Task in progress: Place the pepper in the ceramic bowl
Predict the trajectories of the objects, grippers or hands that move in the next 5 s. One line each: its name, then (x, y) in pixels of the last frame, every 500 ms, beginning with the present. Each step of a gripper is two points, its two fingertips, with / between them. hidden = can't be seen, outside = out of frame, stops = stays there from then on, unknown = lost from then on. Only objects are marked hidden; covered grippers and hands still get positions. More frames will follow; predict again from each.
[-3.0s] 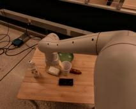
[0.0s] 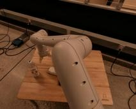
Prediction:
robot's right gripper: (41, 63)/(53, 59) (40, 60)/(51, 57) (43, 61)/(55, 57) (49, 64)/(61, 60) (50, 66)/(63, 62) (55, 66)/(69, 61) (64, 65)/(76, 58) (66, 67)/(77, 59) (61, 65)/(71, 57) (58, 65)/(67, 57) (57, 67)/(66, 59)

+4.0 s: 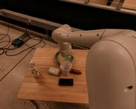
translucent plastic cup: (66, 68) (66, 68) (66, 68) (67, 68) (68, 68) (63, 67) (58, 67) hidden hidden hidden hidden
white sponge: (54, 71) (54, 71) (54, 71) (54, 71) (54, 71) (52, 71) (50, 72) (48, 72) (46, 72) stops
robot's right gripper: (61, 65)/(71, 57) (58, 65)/(67, 57) (57, 67)/(66, 59) (59, 70)/(68, 62) (63, 71)/(69, 66) (62, 67)/(63, 66) (57, 67)/(58, 66) (54, 67)/(54, 67) (52, 69)/(56, 65) (49, 71)/(58, 62) (50, 71)/(59, 62)

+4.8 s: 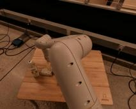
red pepper: hidden hidden hidden hidden (75, 71) (75, 71) (76, 71) (76, 71) (75, 73) (73, 71) (72, 68)
robot's right gripper: (50, 71)/(59, 62) (50, 71)/(59, 62) (48, 69)/(57, 60) (50, 65)/(60, 56) (61, 67)/(71, 58) (67, 70)/(77, 62) (68, 73)/(78, 67) (68, 74)/(75, 68) (69, 73)/(72, 70) (71, 72)/(71, 72) (70, 69)/(70, 69)

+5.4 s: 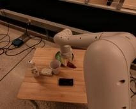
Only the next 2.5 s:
red pepper: (71, 65) (69, 60) (67, 55) (67, 54) (67, 55) (67, 55)
robot's right gripper: (67, 63)/(67, 63) (64, 56)/(65, 55) (64, 54)/(65, 54) (62, 51)/(63, 51) (63, 51)/(64, 51) (64, 54)/(65, 53)

